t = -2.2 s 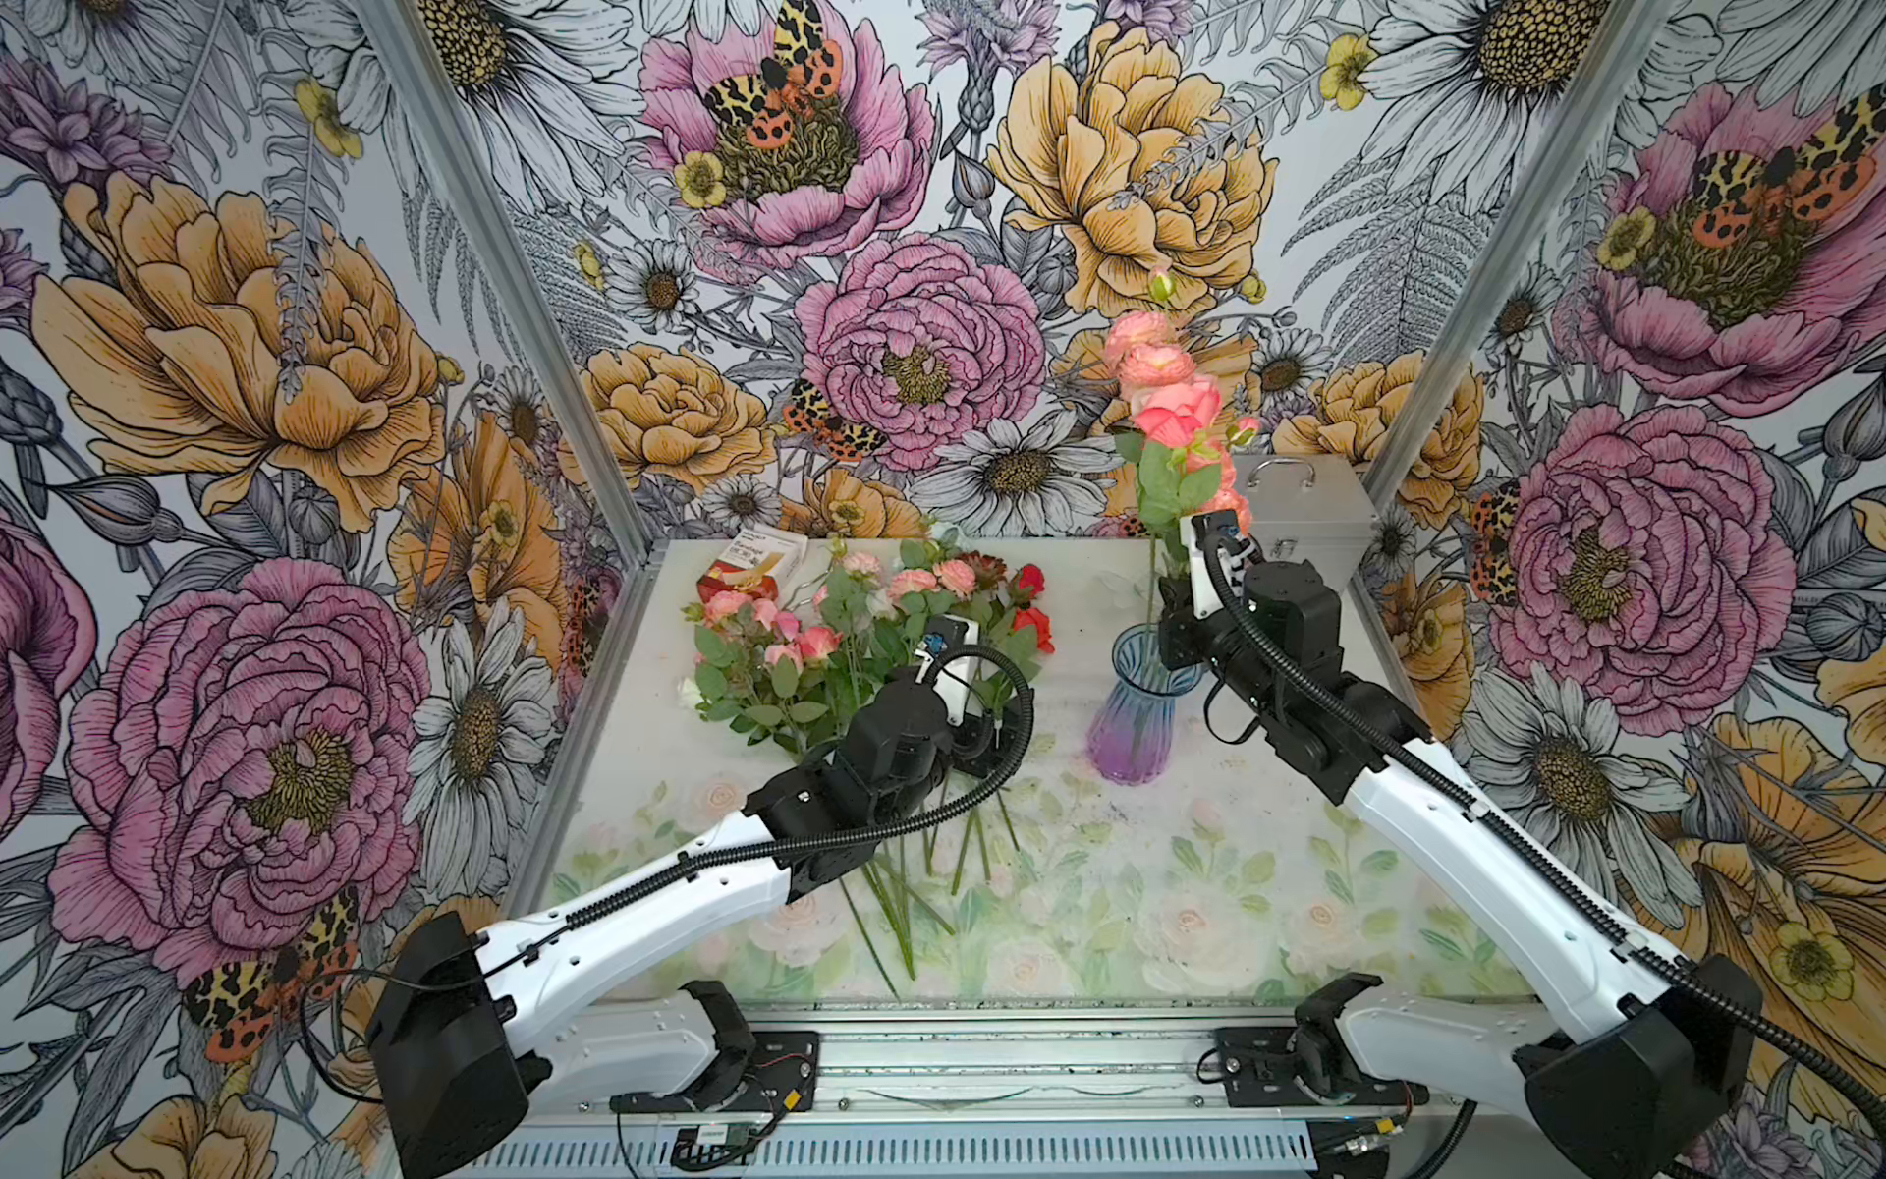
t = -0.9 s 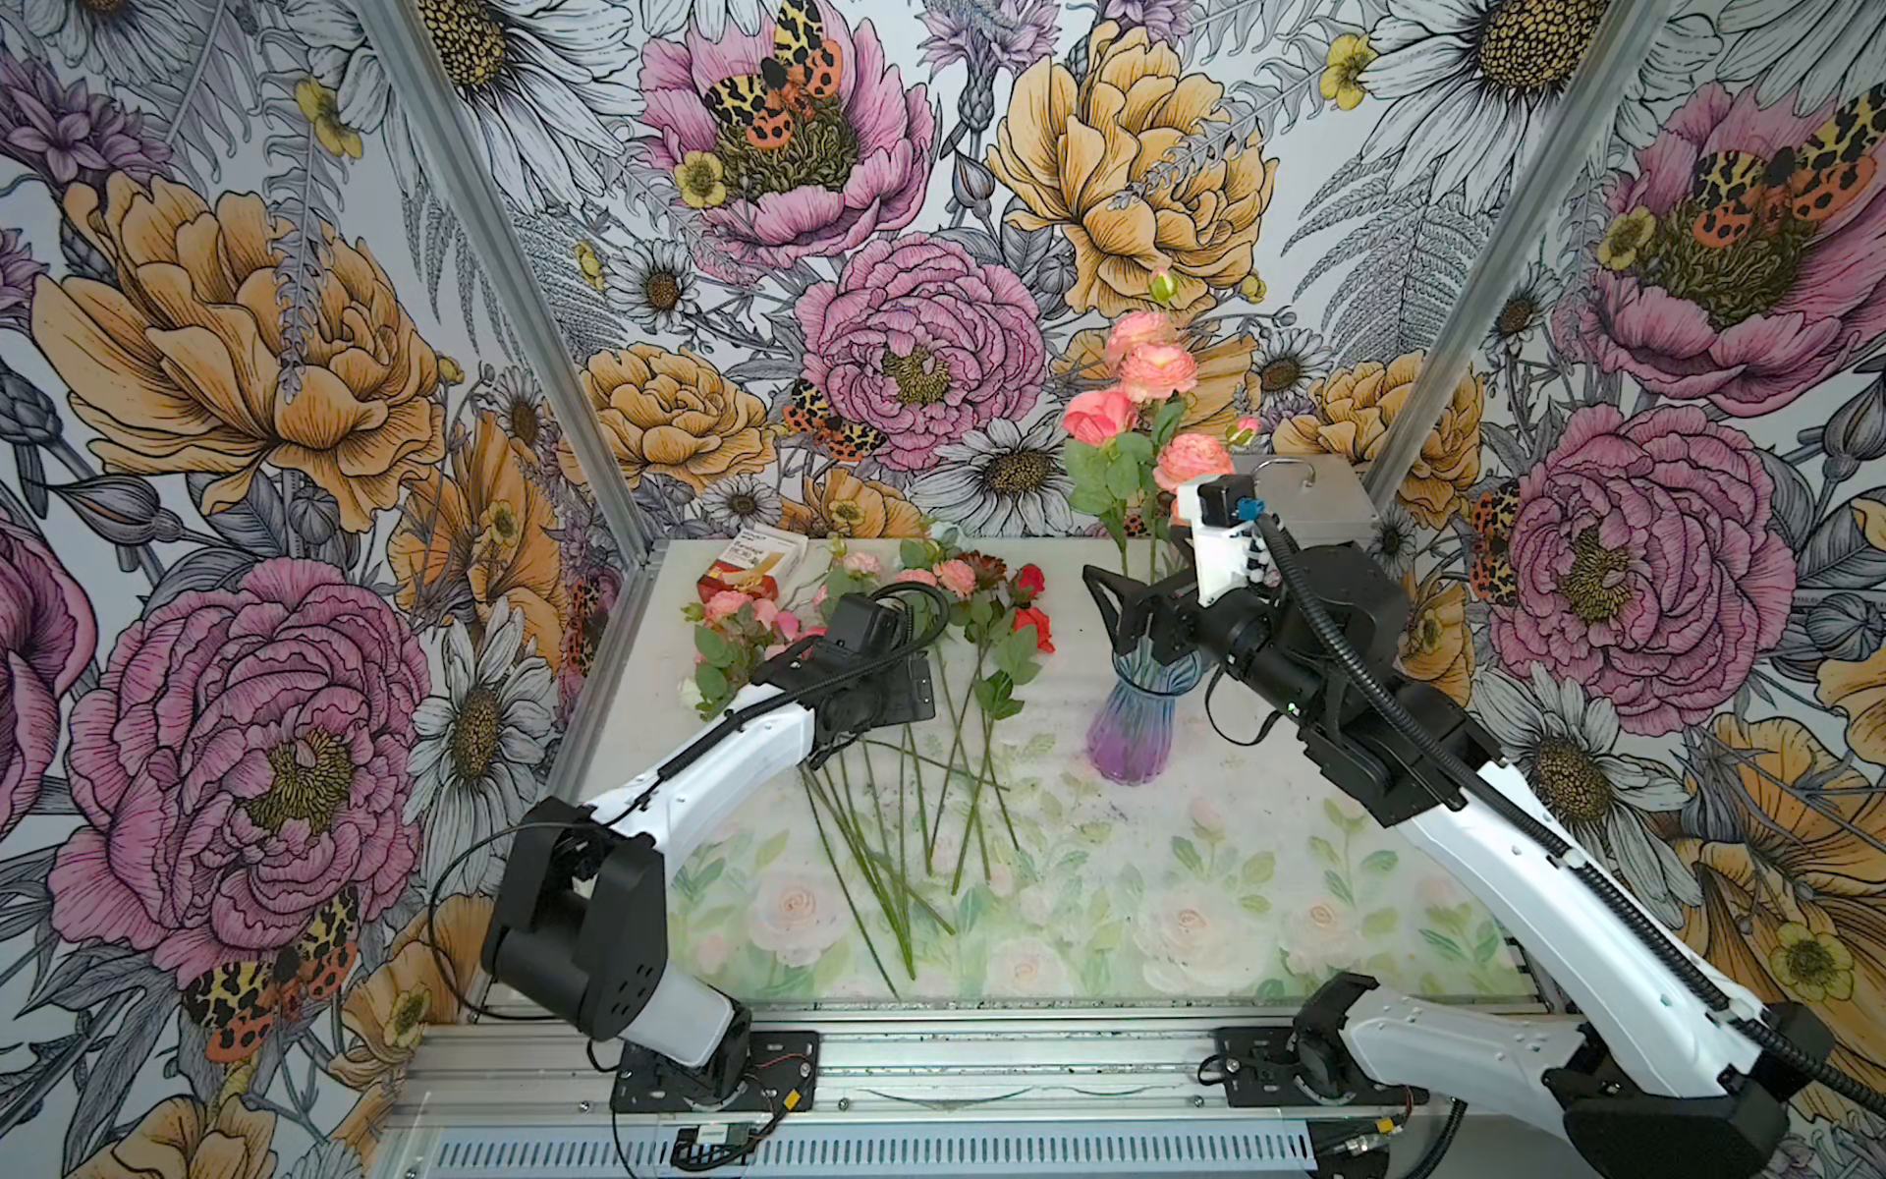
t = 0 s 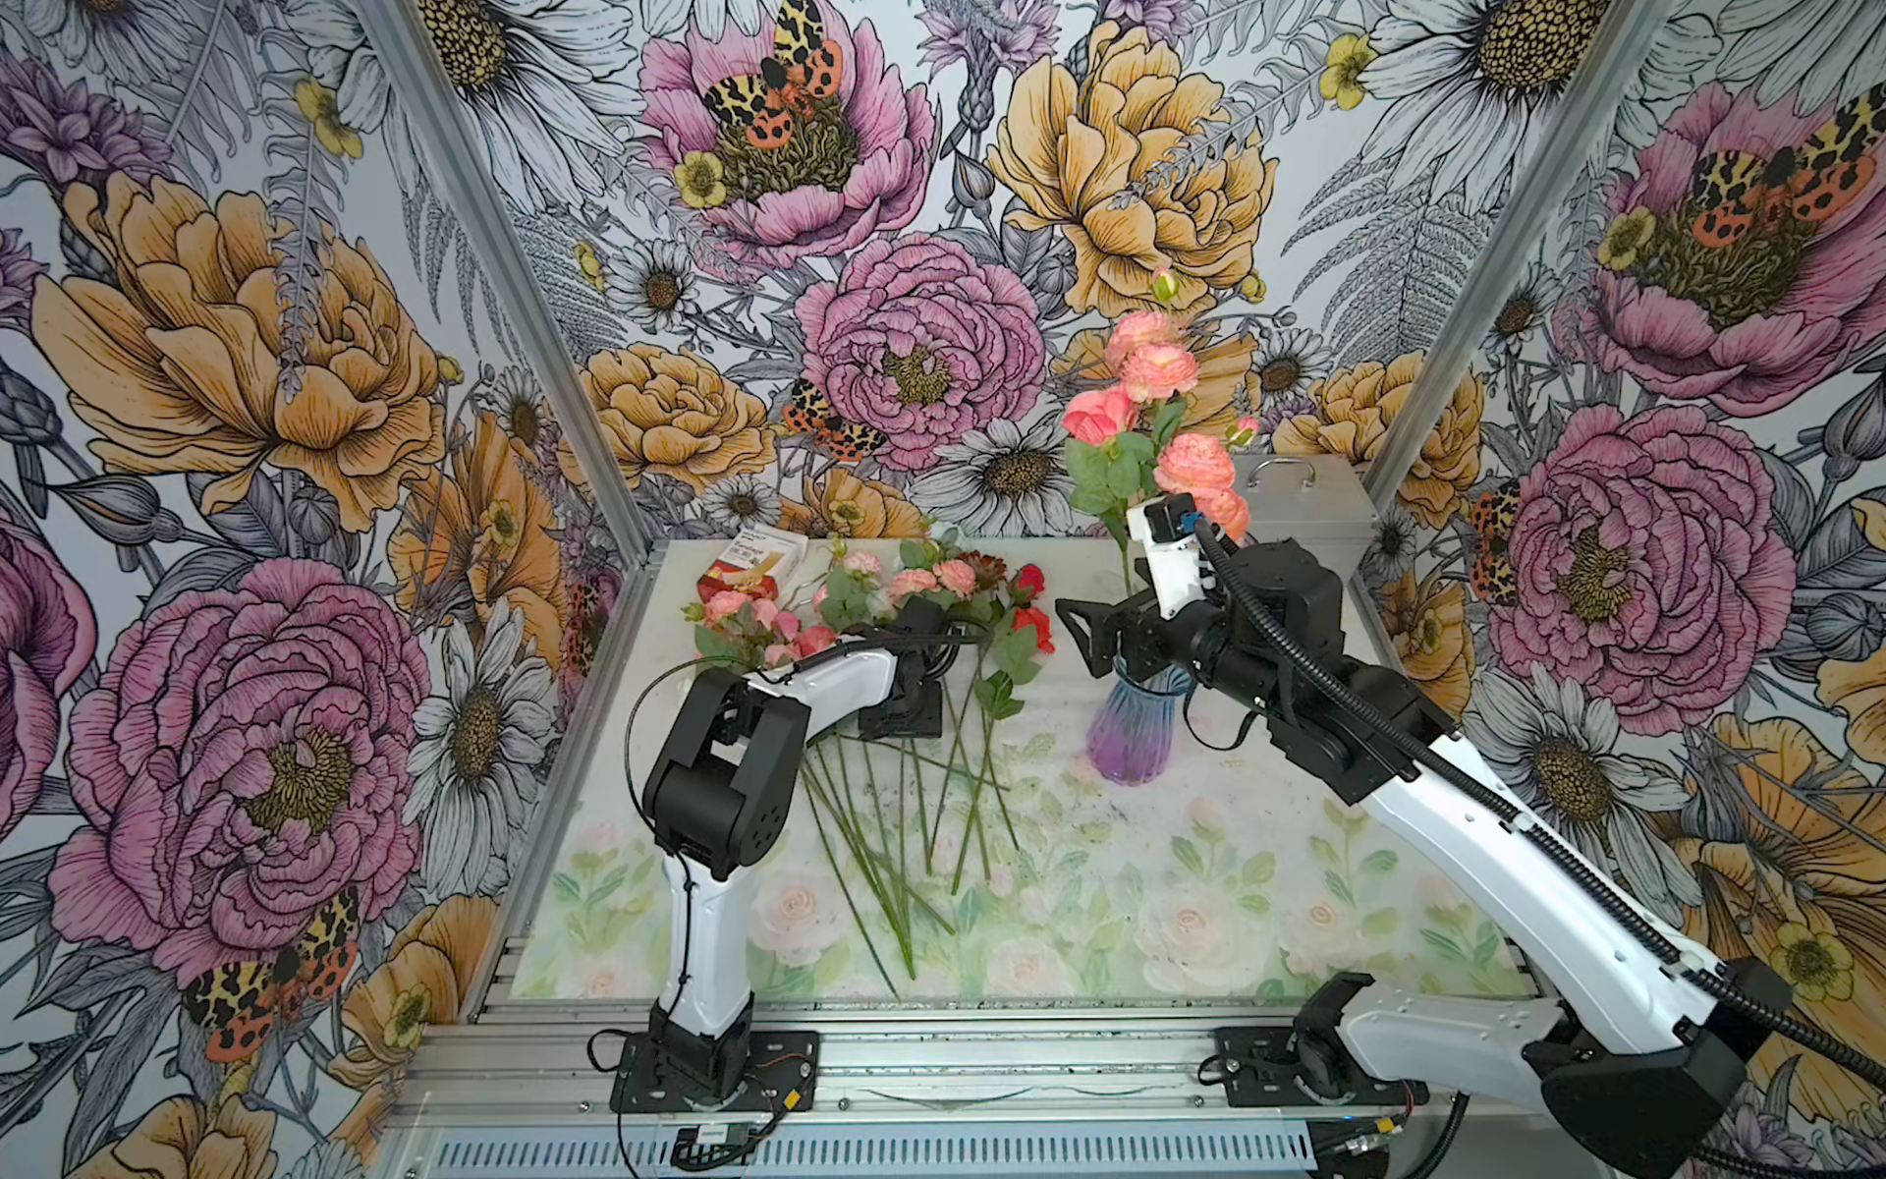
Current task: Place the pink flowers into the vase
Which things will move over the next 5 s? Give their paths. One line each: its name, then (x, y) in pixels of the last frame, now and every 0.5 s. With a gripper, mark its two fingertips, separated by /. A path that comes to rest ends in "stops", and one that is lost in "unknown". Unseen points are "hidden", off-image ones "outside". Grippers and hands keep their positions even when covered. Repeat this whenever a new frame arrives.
peach-pink two-bloom flower stem: (919, 666) (919, 666) (919, 663) (911, 616) (919, 572) (922, 542) (913, 520) (907, 509) stops
robot's left gripper: (886, 728)/(928, 728) (895, 717)/(925, 716) (910, 711)/(915, 711) (901, 647)/(904, 647) (913, 634)/(917, 635) (927, 619)/(930, 620) (926, 599)/(929, 600) (933, 590)/(936, 590) (934, 584)/(937, 584) (935, 591)/(937, 592) (884, 587)/(945, 592)
robot's right gripper: (1058, 605)/(1133, 568) (1054, 607)/(1128, 570) (1053, 610)/(1126, 572) (1048, 621)/(1118, 580) (1025, 628)/(1081, 588) (978, 643)/(1012, 612) (949, 681)/(969, 659) (937, 680)/(953, 662) (929, 663)/(944, 648) (935, 657)/(938, 654) (943, 649)/(946, 647)

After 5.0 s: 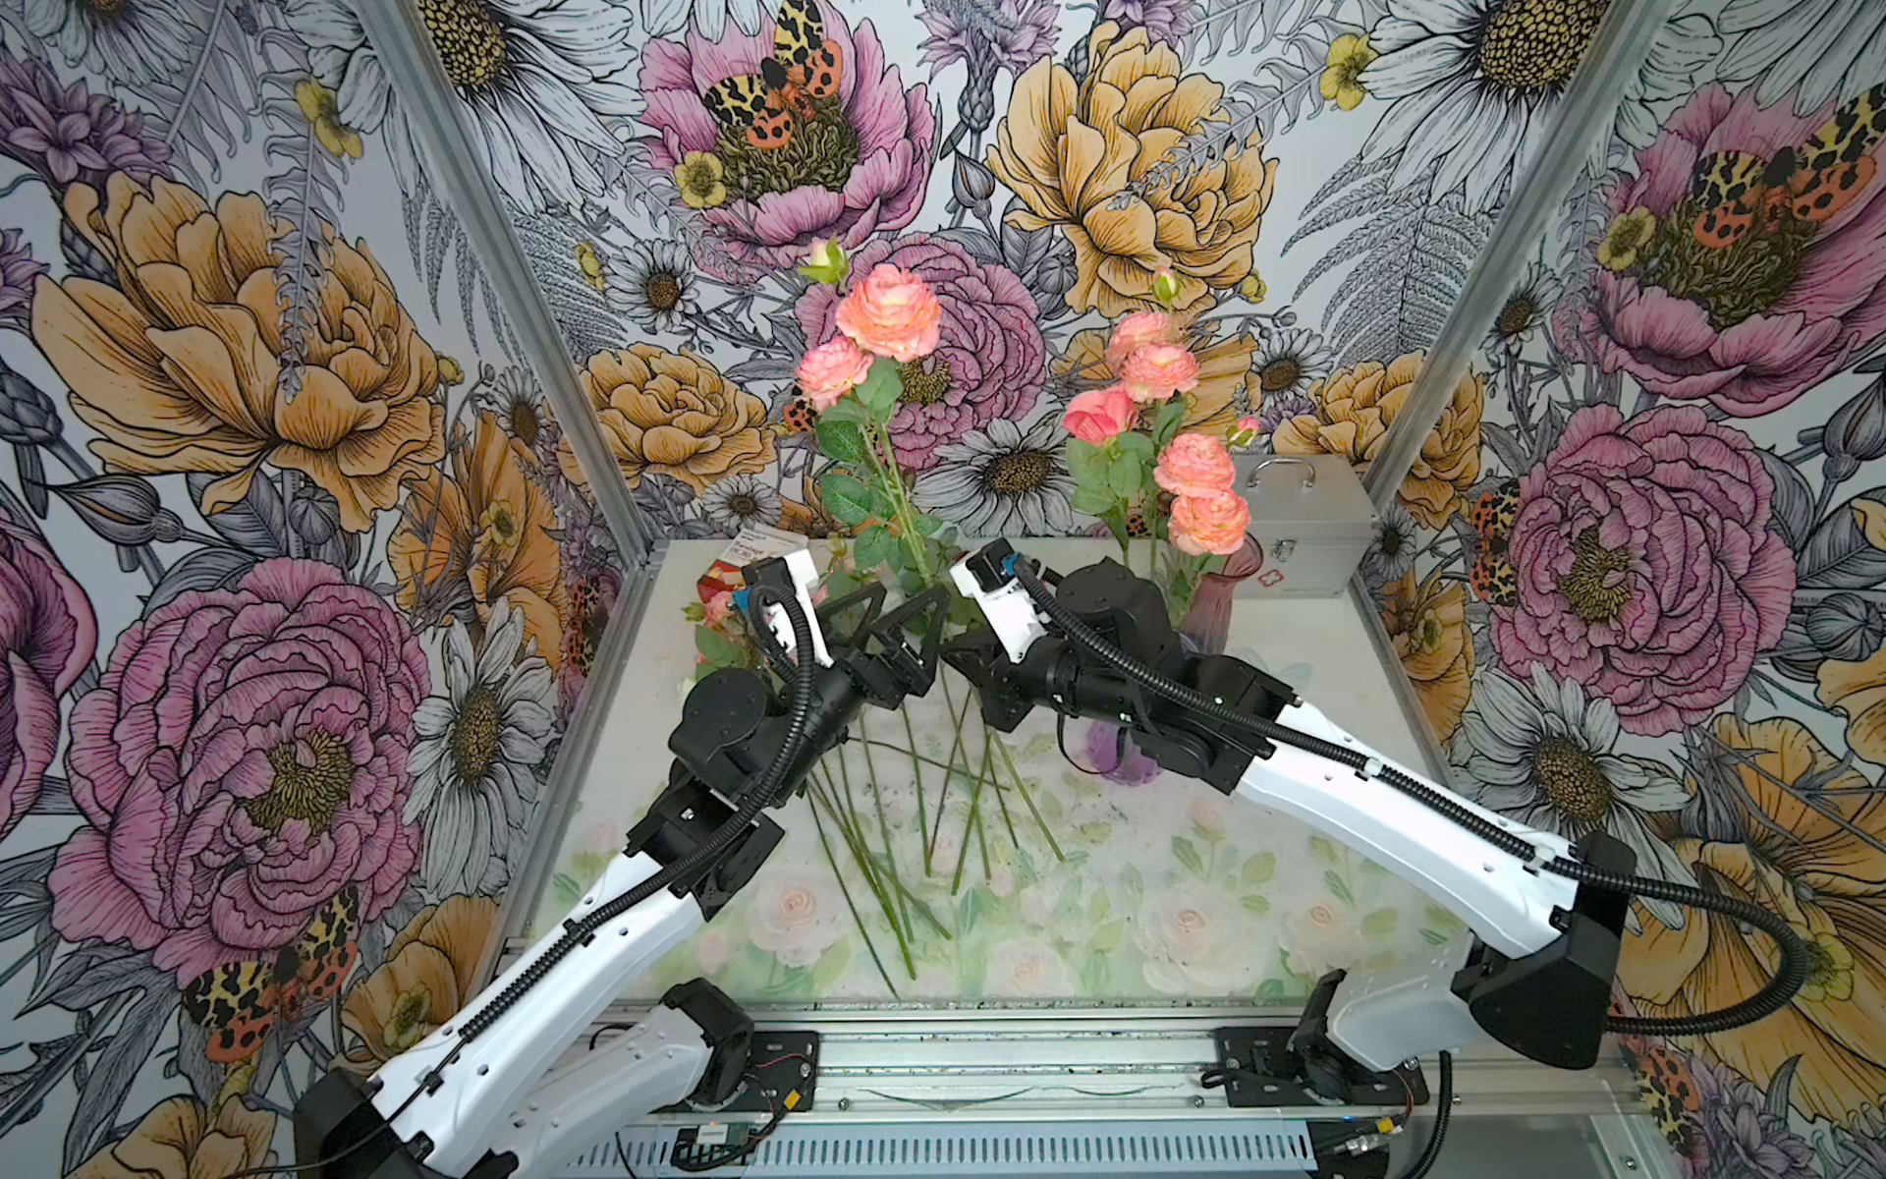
peach-pink two-bloom flower stem: (908, 501) (995, 444) (1145, 344) (1219, 299) (1226, 299) (1188, 448) (1196, 495) (1173, 495) stops
robot's left gripper: (884, 587)/(945, 592) (875, 591)/(935, 599) (868, 610)/(928, 616) (868, 617)/(929, 622) (877, 627)/(938, 631) (879, 631)/(941, 635) (886, 635)/(948, 637) (875, 658)/(942, 647) (842, 670)/(912, 651) (809, 694)/(877, 661) (754, 761)/(817, 715)
robot's right gripper: (943, 649)/(946, 647) (981, 613)/(985, 611) (1156, 484)/(1160, 482) (1159, 455)/(1163, 454) (1163, 453)/(1167, 452) (1145, 564)/(1149, 563) (1151, 613)/(1155, 613) (1127, 627)/(1176, 615) (1132, 618)/(1207, 602) (1145, 620)/(1228, 601) (1054, 597)/(1132, 548)

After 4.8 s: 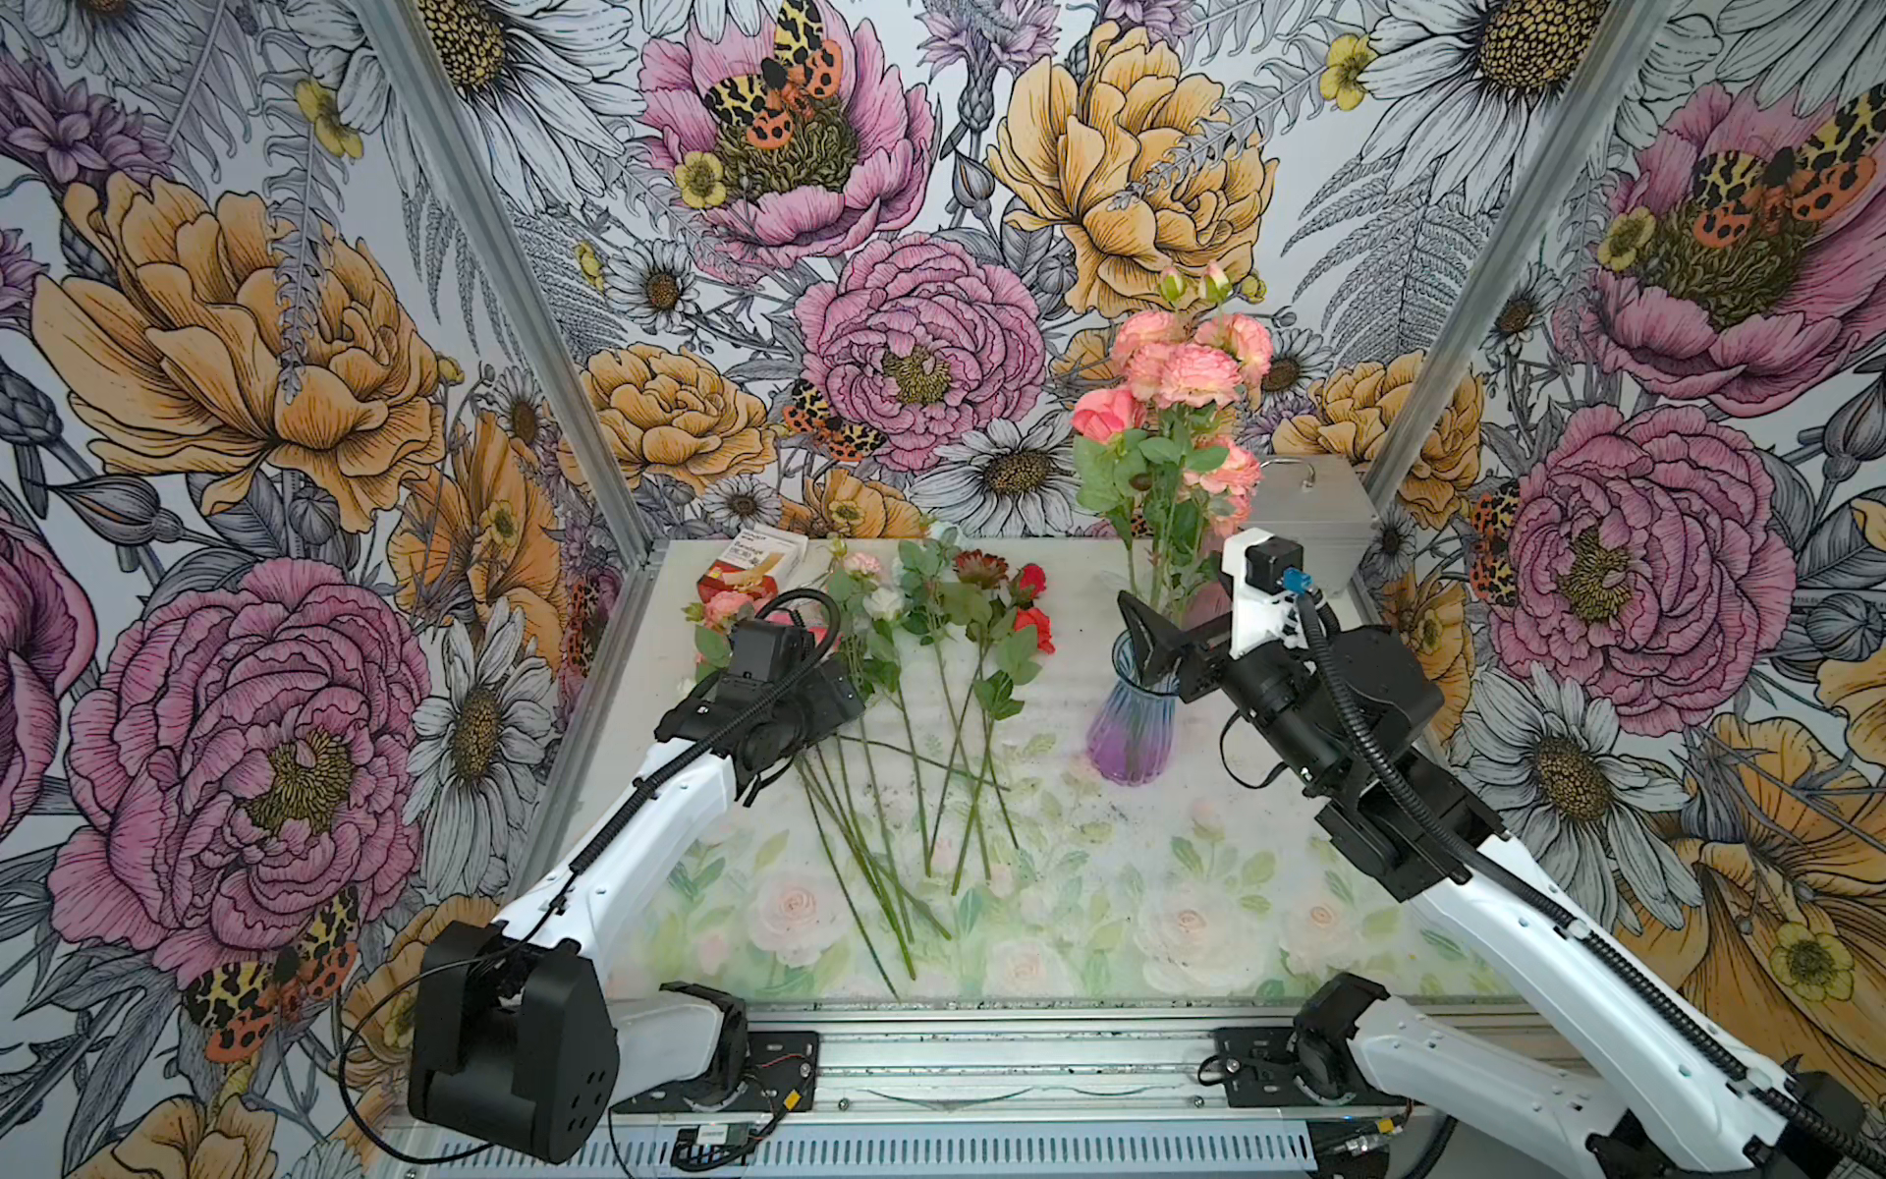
pale pink rose: (790, 755) (790, 755) (790, 755) (791, 753) (798, 738) (825, 677) (878, 627) (938, 592) (982, 566) (1063, 524) (1162, 475)
robot's left gripper: (783, 729)/(849, 689) (761, 793)/(815, 754) (784, 802)/(819, 780) (795, 829)/(817, 816) (814, 807)/(817, 806) (815, 709)/(818, 708) (882, 672)/(885, 672) (955, 653)/(958, 654) (979, 650)/(981, 651) (947, 640)/(1014, 664) (923, 639)/(999, 667)
robot's right gripper: (1119, 596)/(1205, 560) (1000, 631)/(1066, 576) (1019, 623)/(1087, 566) (1018, 627)/(1086, 570) (1014, 629)/(1081, 573) (982, 620)/(1045, 575) (962, 610)/(994, 583) (942, 627)/(963, 607) (947, 608)/(959, 597) (978, 583)/(981, 581) (1139, 490)/(1143, 488)

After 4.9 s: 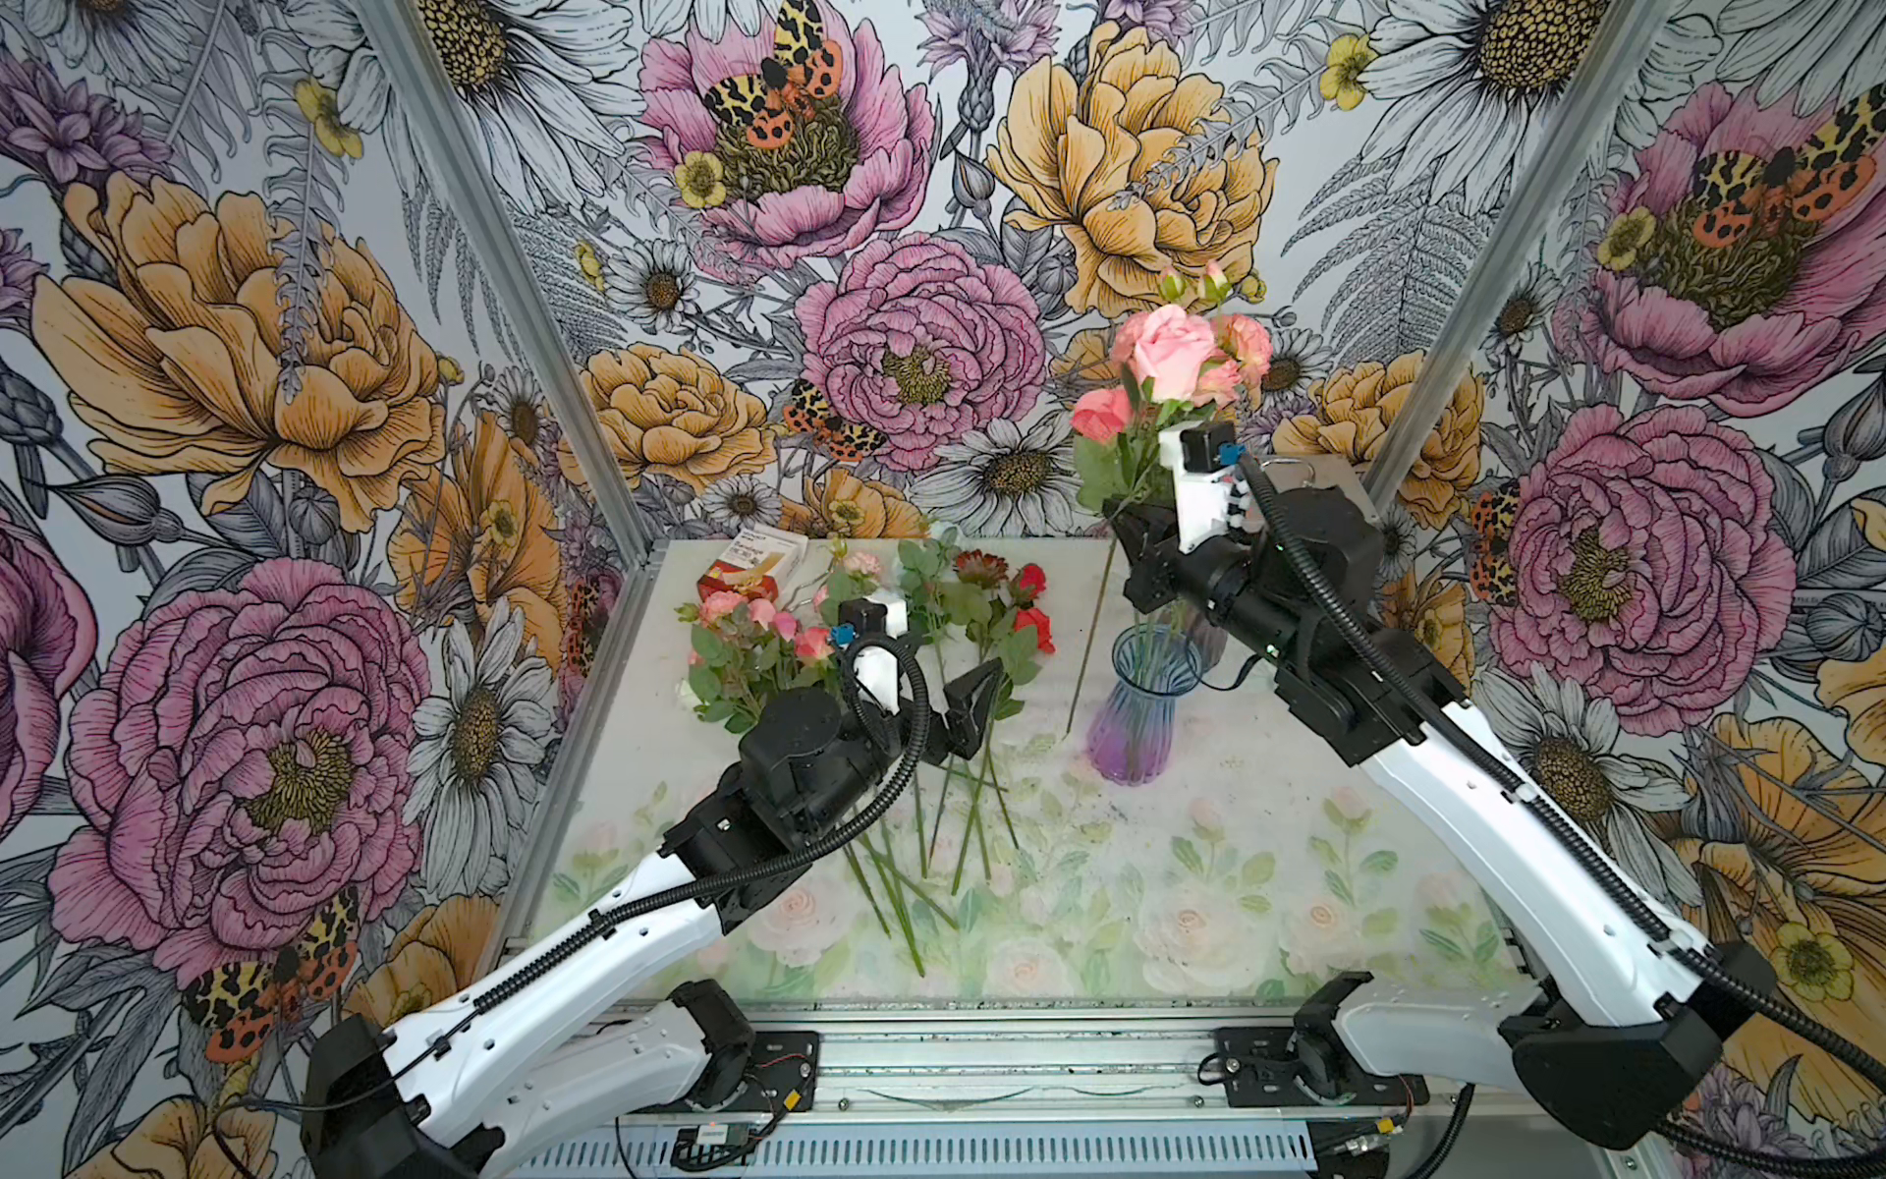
pale pink rose: (1129, 489) (1270, 424) (1260, 456) (1199, 545) (1180, 565) (1165, 566) stops
robot's left gripper: (923, 637)/(1000, 664) (925, 644)/(1001, 670) (910, 639)/(987, 663) (891, 644)/(967, 657) (884, 647)/(963, 656) (855, 658)/(936, 656) (770, 695)/(841, 660) (764, 771)/(822, 719) (813, 750)/(861, 718) (829, 757)/(864, 739) (832, 757)/(860, 743)
robot's right gripper: (1104, 505)/(1108, 504) (1229, 439)/(1234, 437) (1237, 453)/(1243, 452) (1185, 557)/(1189, 557) (1171, 566)/(1205, 563) (1176, 557)/(1260, 548) (1177, 575)/(1262, 564) (1080, 659)/(1152, 614) (953, 630)/(1016, 584) (987, 602)/(1055, 563) (989, 614)/(1056, 575)

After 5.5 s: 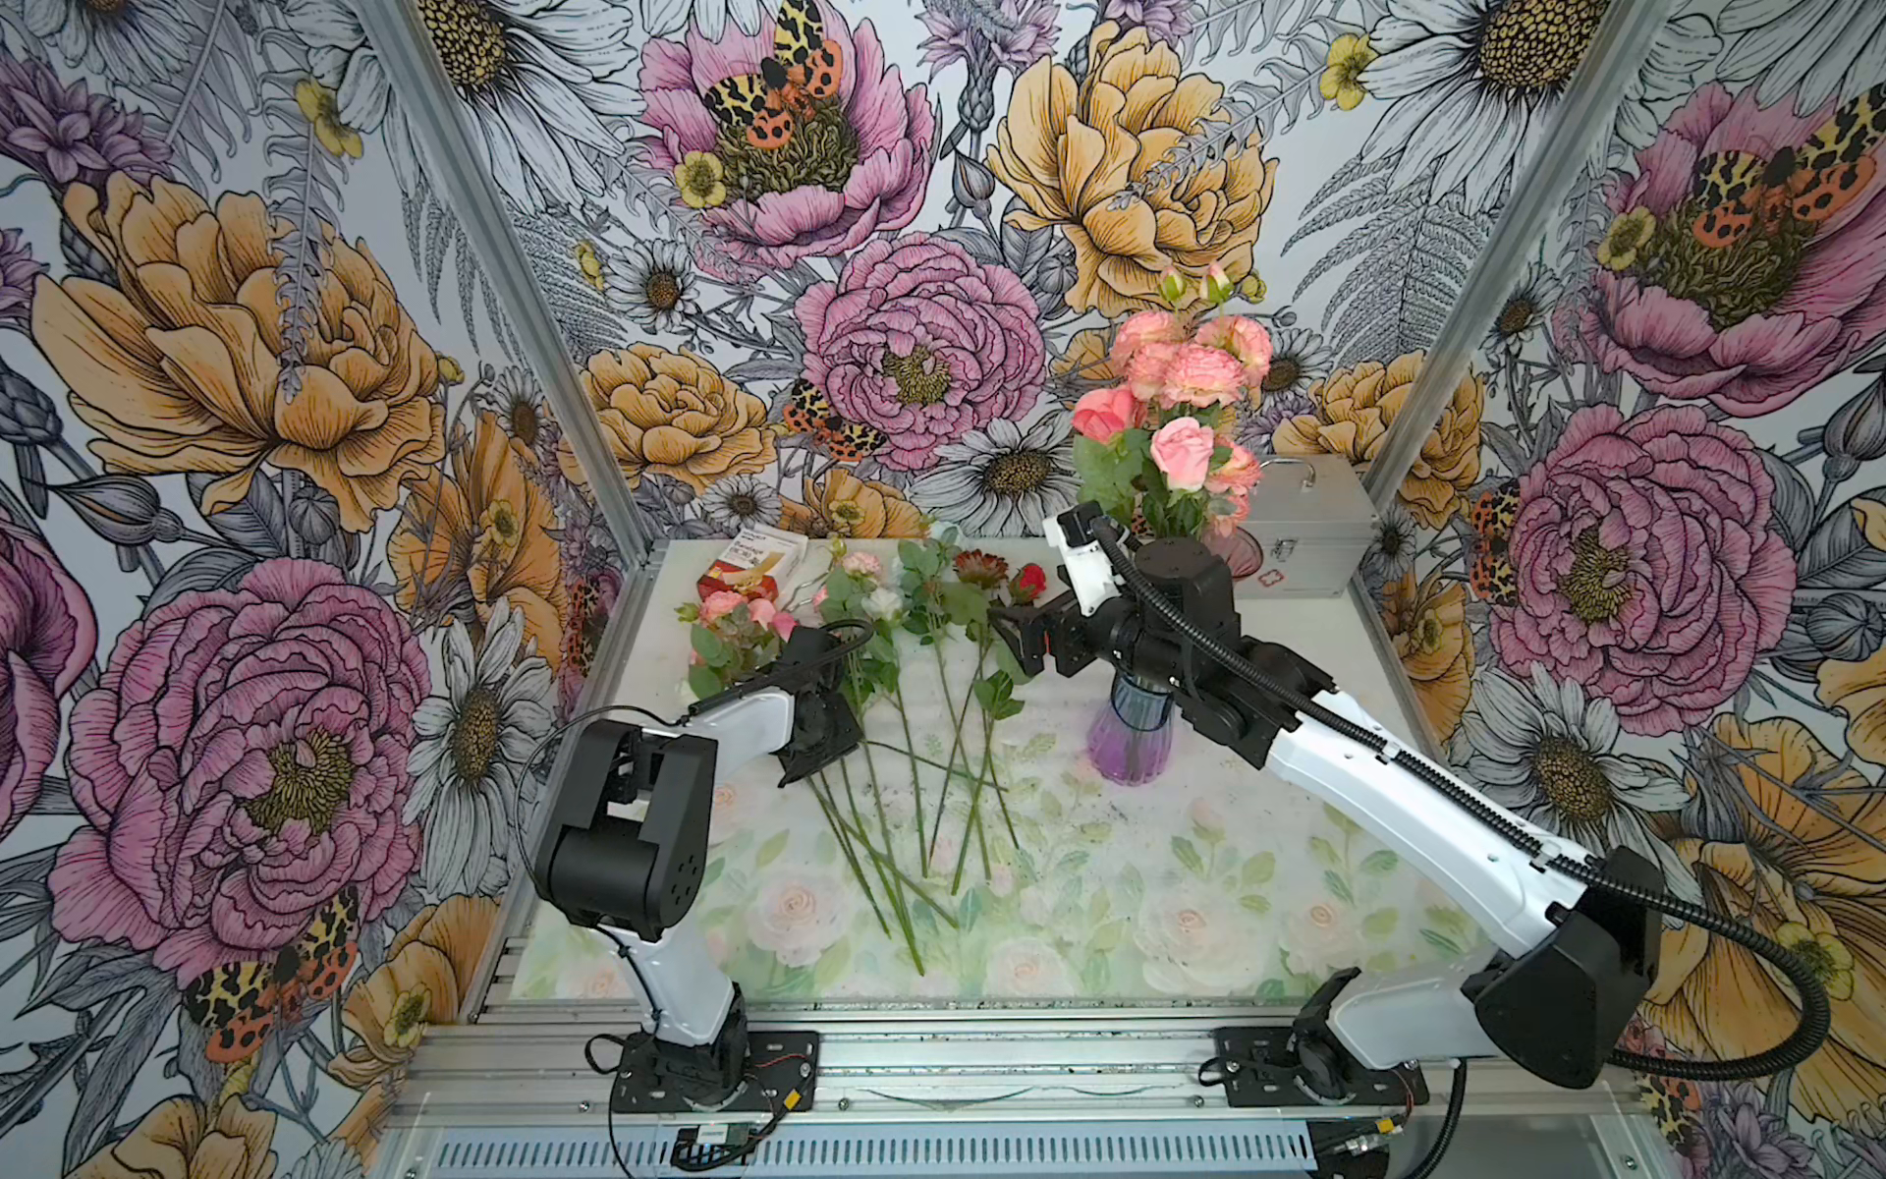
coral pink rose with broad leaves: (852, 766) (856, 746) (848, 702) (831, 643) (849, 610) (854, 609) (857, 607) (912, 565) (1027, 425) (1320, 296) (1488, 266)
robot's left gripper: (826, 756)/(846, 744) (840, 749)/(842, 748) (814, 678)/(817, 677) (828, 626)/(831, 625) (860, 606)/(863, 606) (870, 607)/(873, 607) (876, 607)/(879, 607) (841, 609)/(905, 610) (798, 616)/(862, 617) (817, 628)/(881, 624) (840, 639)/(904, 636)
robot's right gripper: (989, 614)/(1056, 575) (989, 621)/(1054, 582) (980, 632)/(1042, 592) (938, 697)/(971, 659) (900, 710)/(925, 678) (884, 689)/(904, 666) (880, 666)/(888, 656) (900, 642)/(902, 640) (975, 534)/(978, 532) (1256, 375)/(1261, 374) (1451, 340)/(1456, 341)

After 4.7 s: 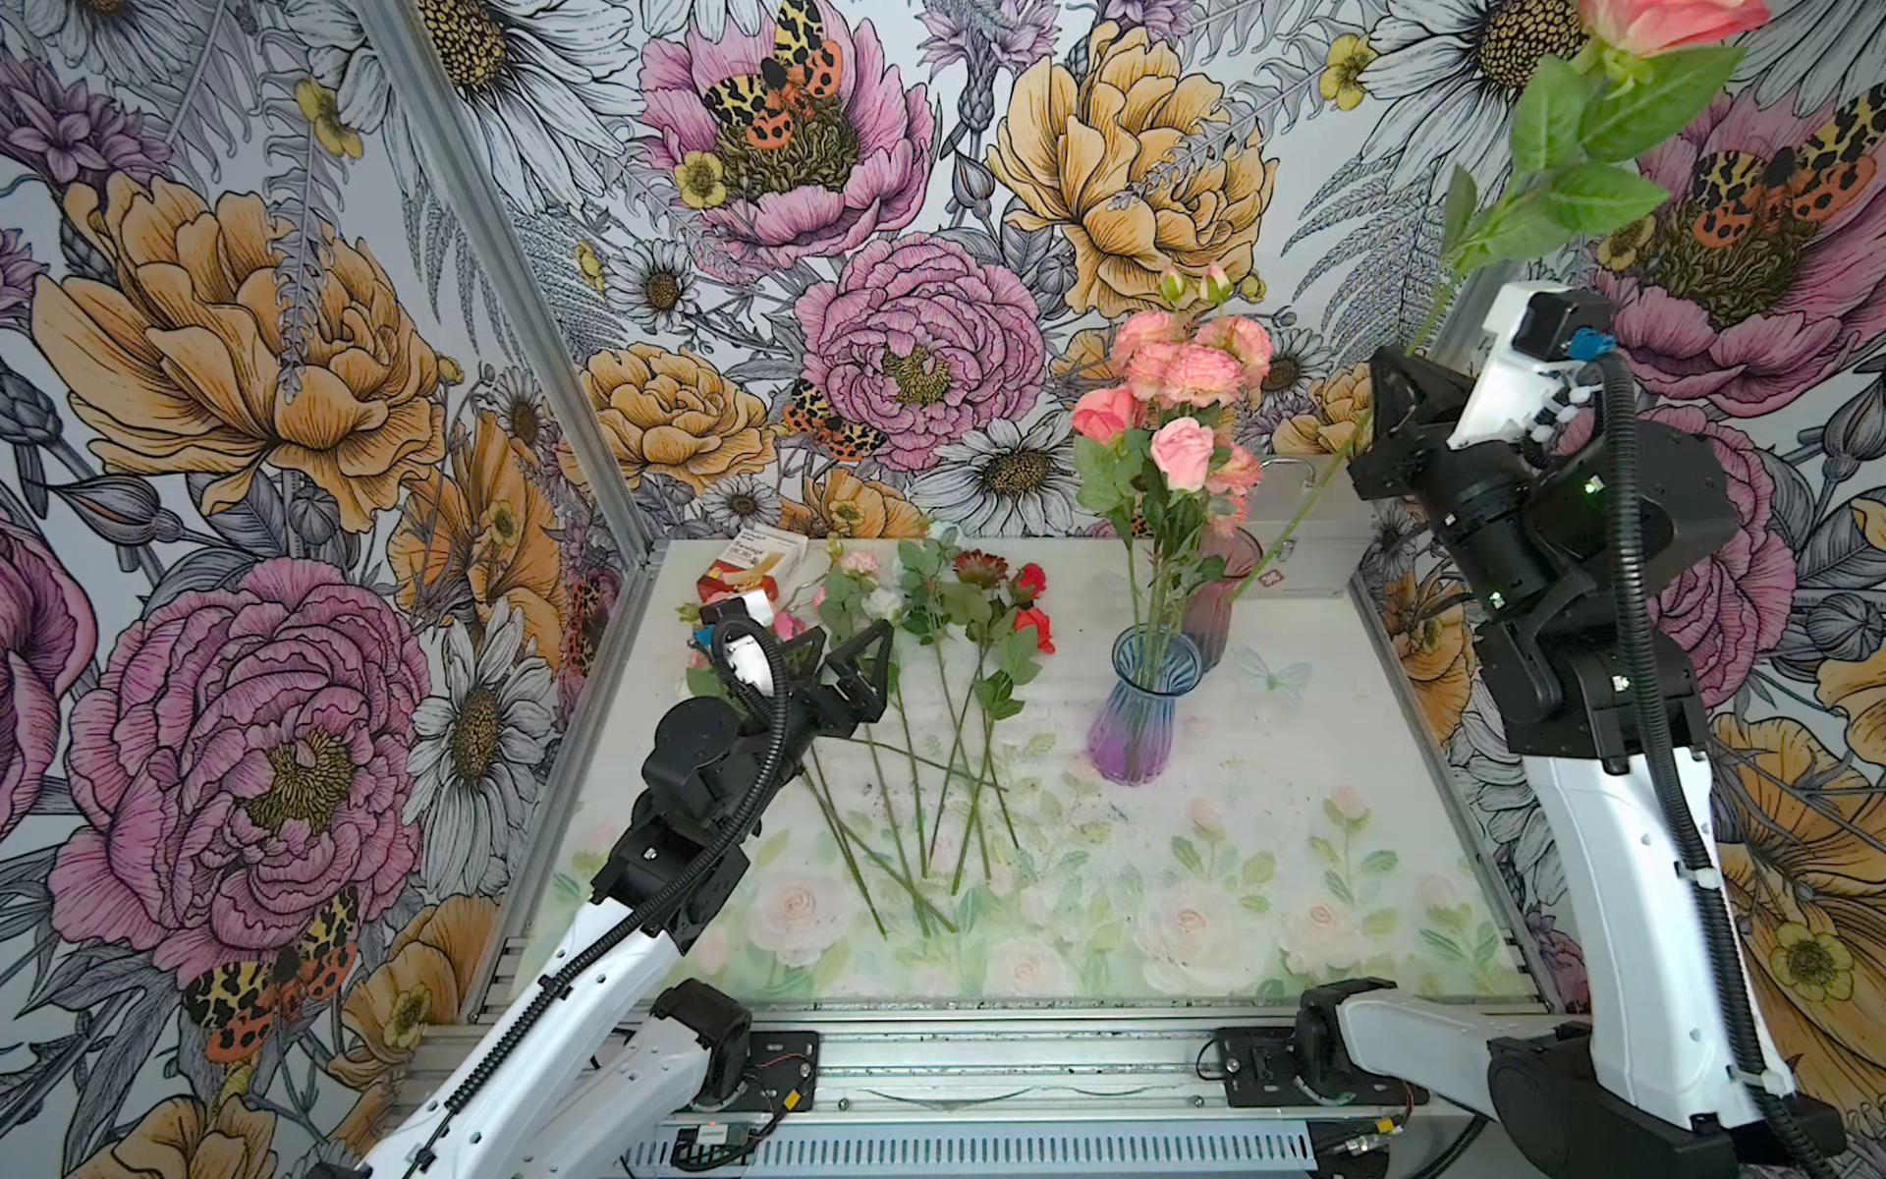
coral pink rose with broad leaves: (1482, 253) (1491, 274) (1397, 298) (1282, 421) (1286, 458) (1297, 485) (1308, 495) stops
robot's left gripper: (823, 630)/(887, 626) (843, 642)/(906, 639) (858, 650)/(920, 647) (862, 650)/(924, 647) (860, 656)/(924, 649) (834, 681)/(904, 663) (821, 678)/(893, 659) (790, 702)/(856, 669) (800, 734)/(864, 697) (753, 784)/(803, 738) (767, 784)/(801, 752)
robot's right gripper: (1375, 354)/(1380, 354) (1413, 347)/(1417, 348) (1339, 354)/(1342, 355) (1254, 453)/(1258, 453) (1243, 492)/(1255, 493) (1246, 471)/(1312, 481) (1283, 467)/(1368, 483) (1314, 450)/(1413, 463) (1023, 522)/(1093, 457) (869, 682)/(909, 610) (866, 699)/(907, 638)

